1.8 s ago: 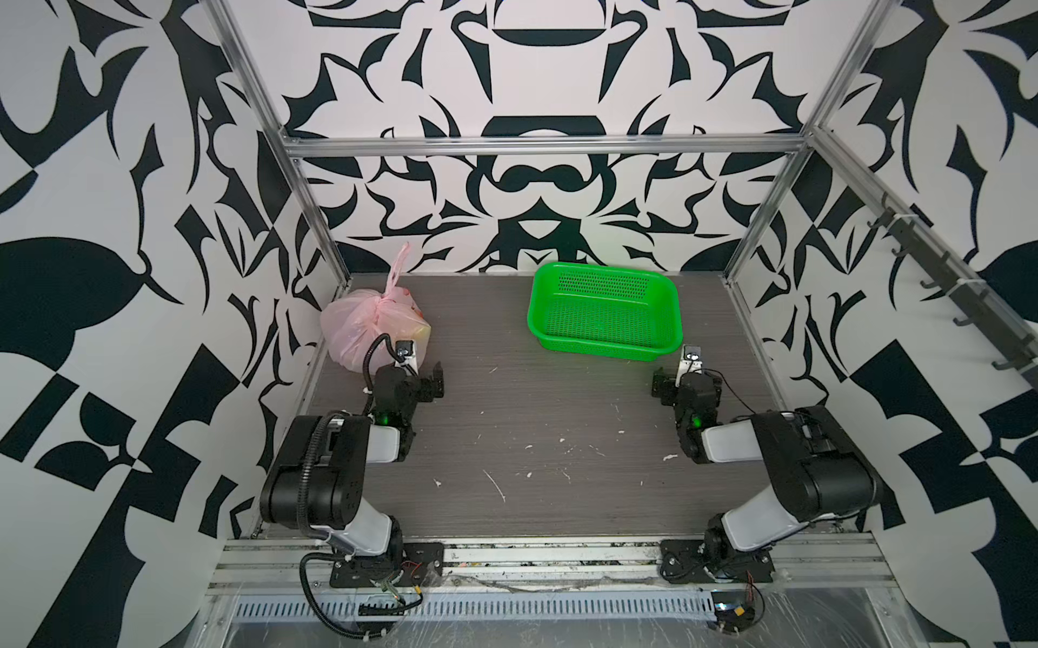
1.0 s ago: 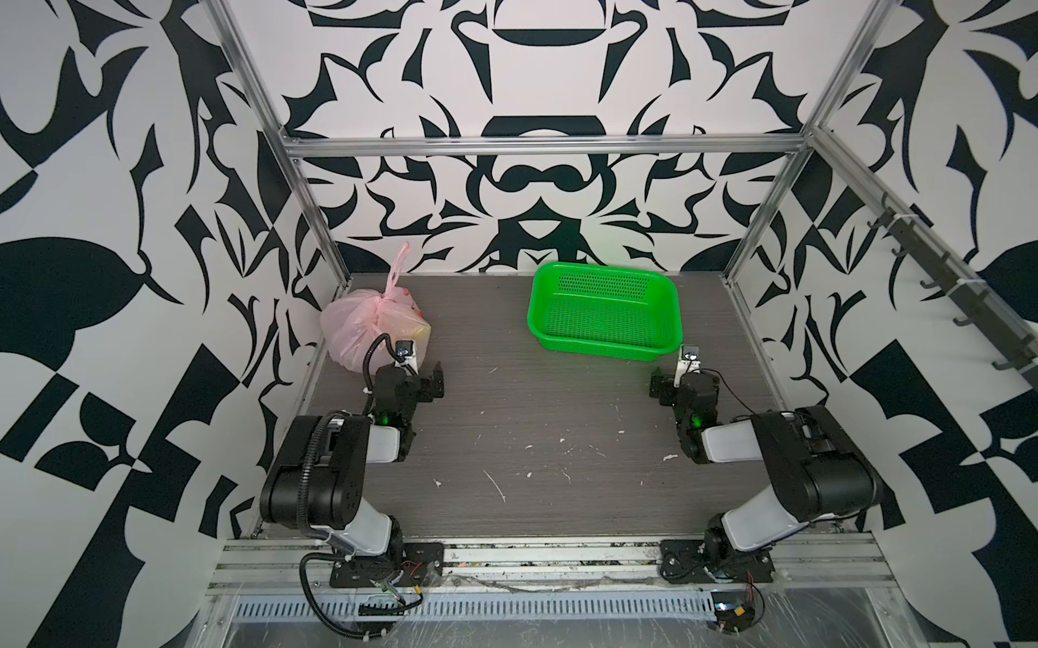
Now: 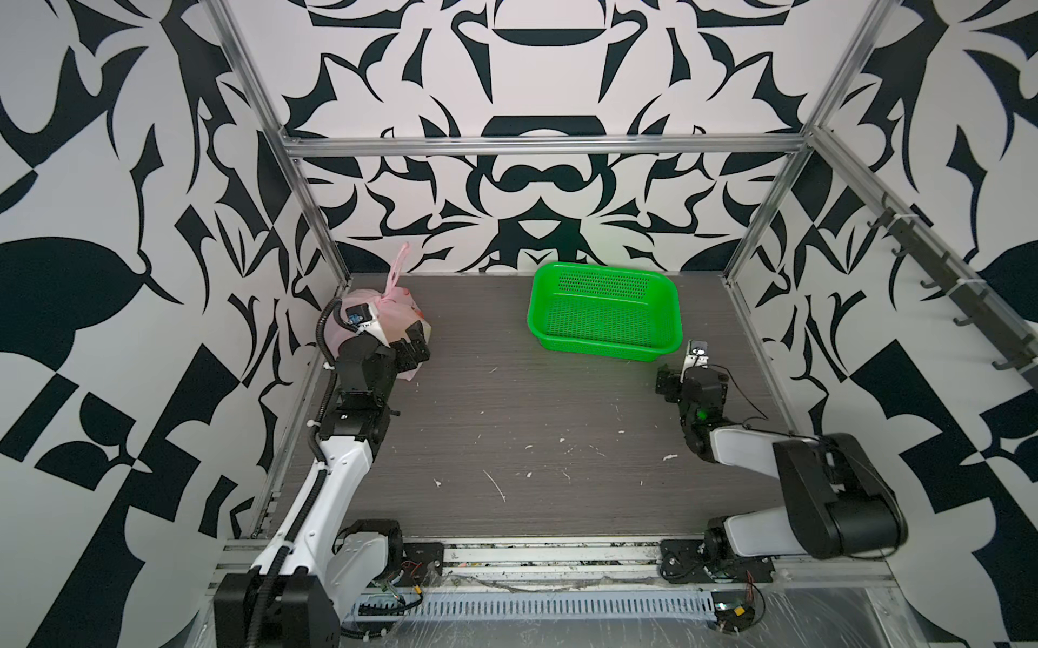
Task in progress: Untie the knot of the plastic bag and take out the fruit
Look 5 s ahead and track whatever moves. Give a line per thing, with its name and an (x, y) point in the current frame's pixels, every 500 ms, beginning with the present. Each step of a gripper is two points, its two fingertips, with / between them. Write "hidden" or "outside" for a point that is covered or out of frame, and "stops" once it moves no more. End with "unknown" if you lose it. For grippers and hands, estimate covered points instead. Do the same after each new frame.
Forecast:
green plastic basket: (605, 313) (605, 313) (605, 313) (607, 312) (609, 311) (619, 323) (624, 342) (609, 365) (607, 395) (602, 405) (602, 405)
robot's left gripper: (377, 335)/(419, 323) (450, 362)/(485, 342) (526, 366)/(553, 341) (570, 355)/(588, 334) (579, 346)/(589, 334) (582, 345)/(585, 340) (564, 351)/(567, 347) (551, 358)/(554, 356) (544, 379)/(549, 377) stops
robot's right gripper: (667, 367)/(710, 372) (691, 341)/(736, 358) (696, 345)/(742, 360) (696, 346)/(742, 359) (695, 351)/(741, 362) (696, 353)/(741, 364) (704, 360)/(749, 372) (705, 369)/(747, 380) (698, 376)/(739, 386) stops

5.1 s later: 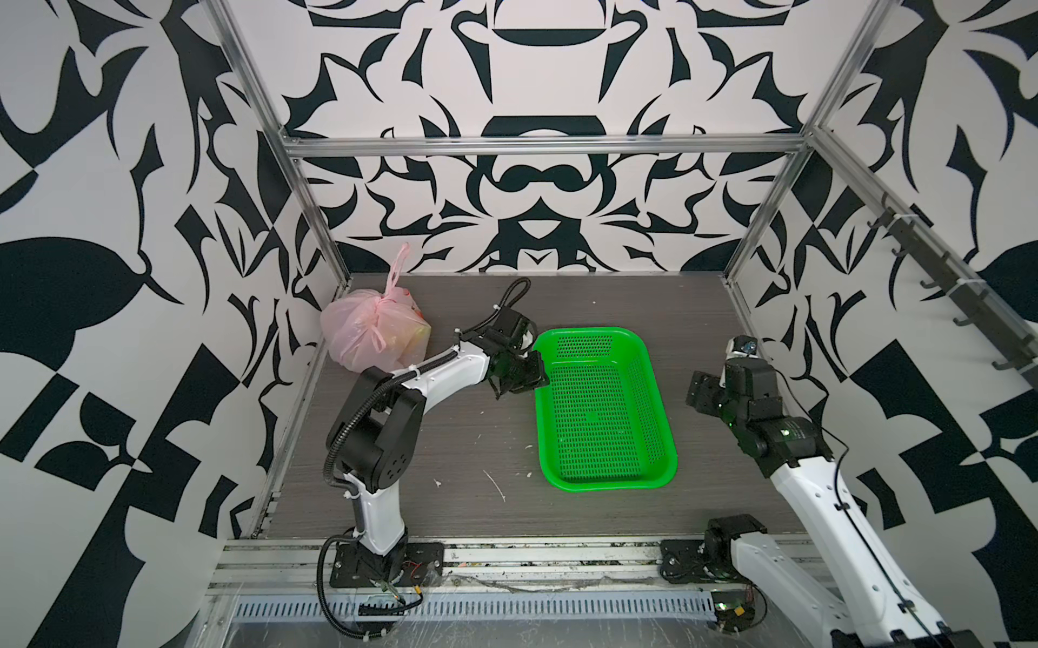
pink plastic bag of fruit: (376, 332) (376, 332) (376, 332) (376, 332) (376, 332) (377, 332) (378, 334) (382, 335) (415, 352) (470, 377) (477, 381)
robot's left gripper: (541, 385)/(550, 382) (533, 375)/(550, 371) (456, 324)/(478, 317) (385, 317)/(409, 308) (365, 293)/(390, 288) (347, 305)/(370, 300) (358, 310)/(372, 307) (372, 315)/(372, 315) (404, 330)/(404, 330) (464, 355)/(464, 355) (458, 350)/(471, 344)
robot's right gripper: (693, 379)/(733, 389) (692, 379)/(731, 388) (688, 378)/(726, 387) (680, 376)/(715, 383) (674, 378)/(708, 384) (669, 375)/(703, 380) (668, 372)/(702, 377) (671, 370)/(705, 375) (671, 370)/(706, 375) (639, 378)/(669, 376) (570, 368)/(598, 359)

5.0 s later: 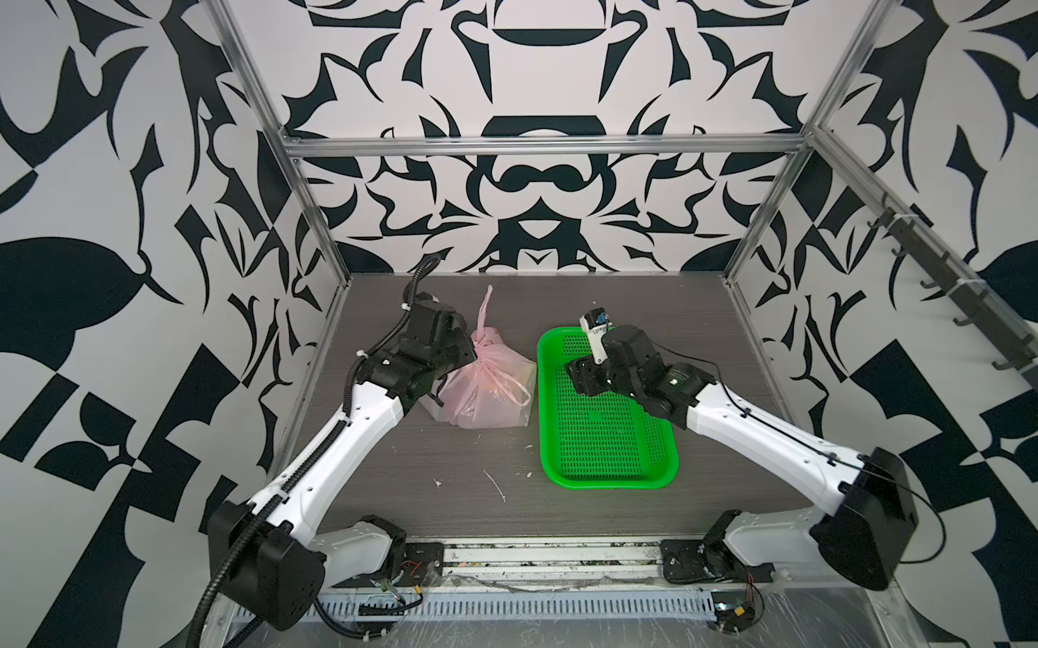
robot's left gripper: (455, 347)/(470, 340) (442, 332)/(465, 326) (444, 353)/(467, 349) (438, 367)/(462, 363) (435, 367)/(462, 363) (438, 372)/(455, 371) (442, 371)/(443, 371) stops
robot's right gripper: (567, 366)/(594, 357) (520, 344)/(546, 333) (490, 366)/(514, 350) (482, 378)/(504, 359) (483, 377)/(503, 361) (486, 376)/(504, 361) (490, 363)/(512, 346) (488, 362)/(509, 344) (489, 372)/(508, 353) (480, 379)/(500, 359) (476, 374)/(486, 364)

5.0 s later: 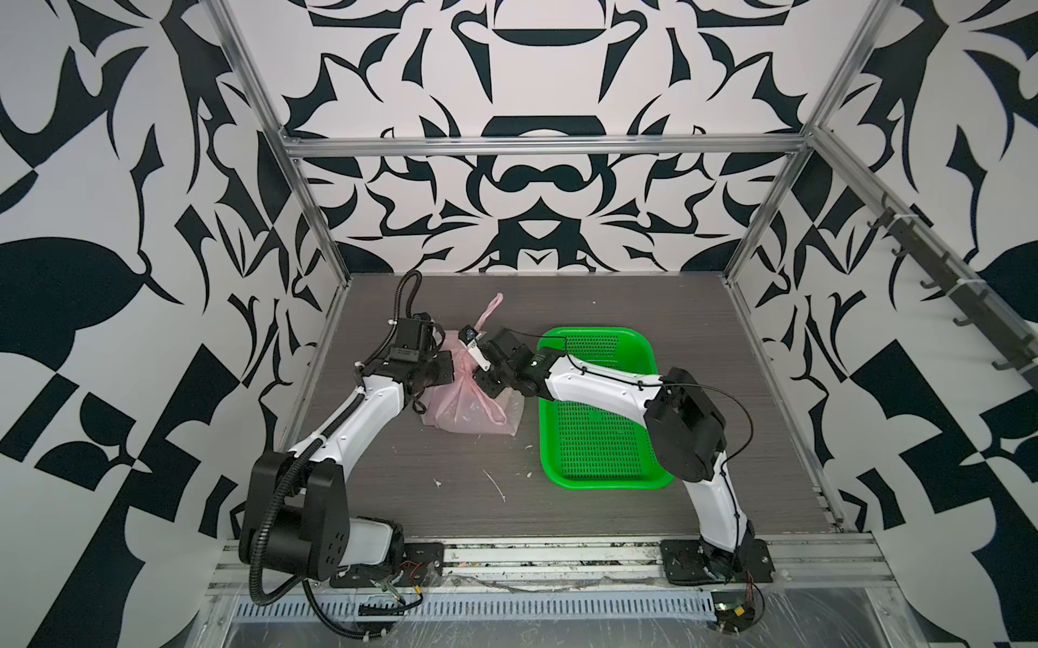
robot's left gripper: (443, 366)/(444, 366) (424, 365)/(424, 365) (400, 379)/(400, 379) stops
robot's right gripper: (476, 374)/(486, 364) (491, 361)/(491, 360) (524, 351)/(524, 351) (508, 363)/(521, 353) (484, 375)/(499, 356) (482, 360)/(486, 354) (505, 358)/(507, 355) (484, 373)/(500, 349) (480, 358)/(489, 346) (496, 346)/(497, 346) (512, 349)/(512, 349)

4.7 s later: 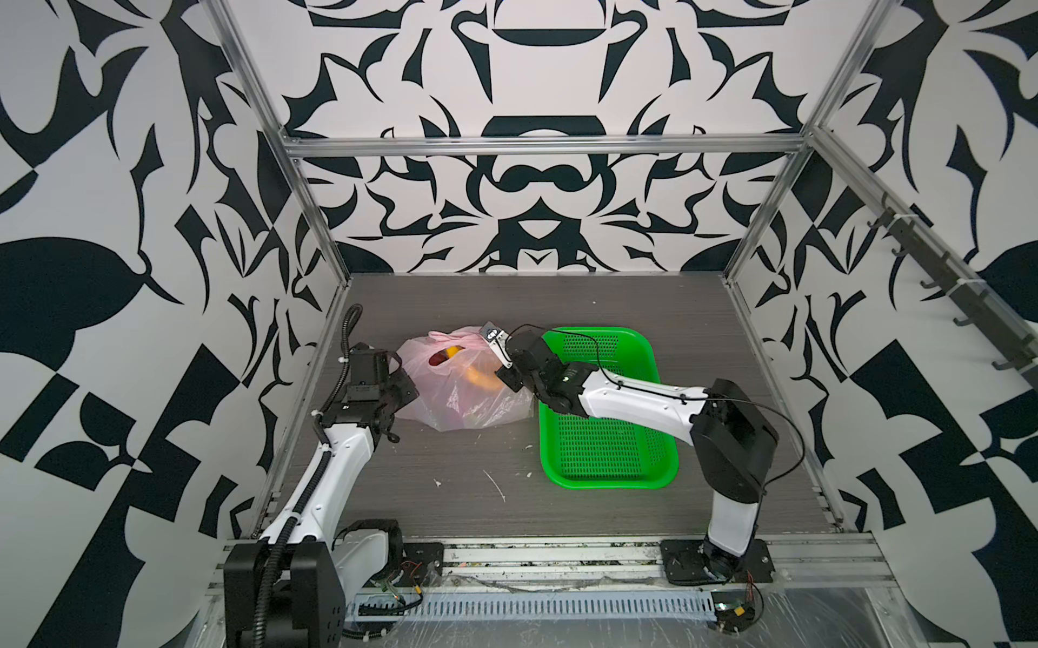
robot's left gripper: (401, 385)/(401, 385) (399, 390)/(411, 382) (401, 377)/(434, 366) (408, 361)/(449, 355) (395, 340)/(435, 333) (376, 339)/(404, 329) (416, 349)/(417, 349) (425, 357)/(425, 357) (427, 366)/(428, 366) stops
robot's right gripper: (505, 349)/(506, 348) (508, 354)/(508, 353) (505, 362)/(505, 361) (502, 360)/(503, 360) (502, 362)/(502, 361) (502, 360)/(503, 360) (502, 361)/(515, 348) (498, 354)/(522, 343) (458, 347)/(483, 330) (453, 346)/(475, 325) (473, 346)/(487, 333)

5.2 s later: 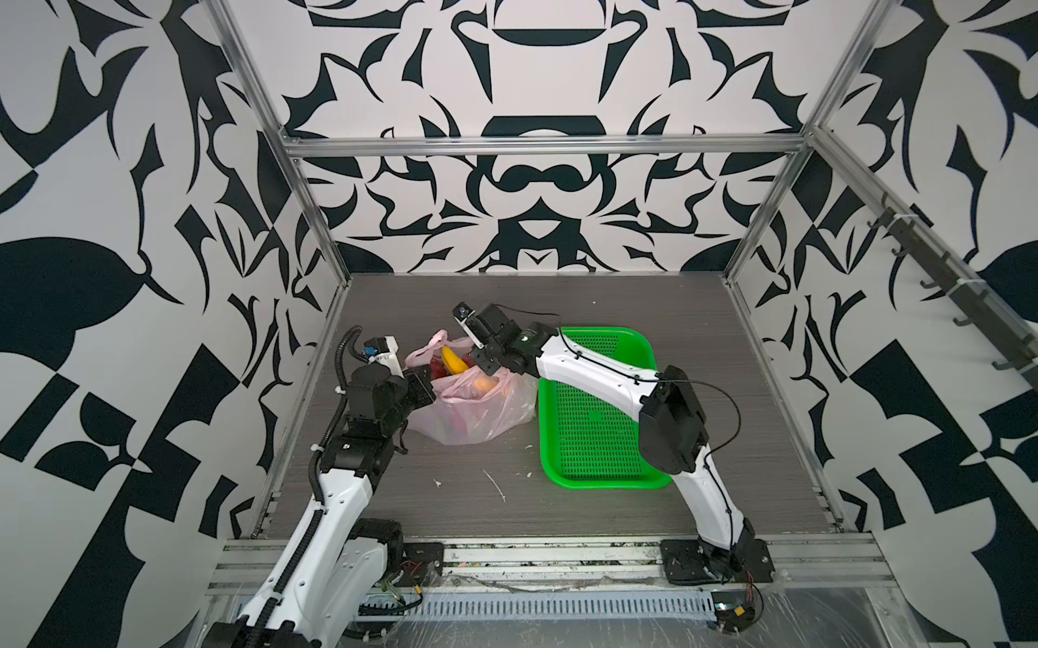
pink plastic bag of fruit: (470, 390) (466, 385) (460, 378) (457, 379) (457, 381) (457, 383) (457, 384) (457, 386) (455, 398) (454, 409) (453, 411)
robot's left gripper: (427, 367)/(428, 367) (410, 361)/(411, 360) (395, 355)/(396, 355) (390, 356)/(391, 356) (397, 362)/(398, 361) (402, 363)/(403, 363) (404, 363)/(405, 363) (404, 361)/(404, 361) (404, 363)/(404, 363) (408, 382)/(409, 382) (401, 404)/(401, 403)
robot's right gripper: (483, 347)/(490, 340) (479, 334)/(480, 333) (457, 316)/(458, 315) (456, 326)/(464, 317) (484, 309)/(504, 296) (471, 330)/(493, 319) (470, 362)/(486, 345) (477, 376)/(485, 366) (471, 410)/(471, 409) (479, 445)/(479, 445) (486, 461)/(489, 451)

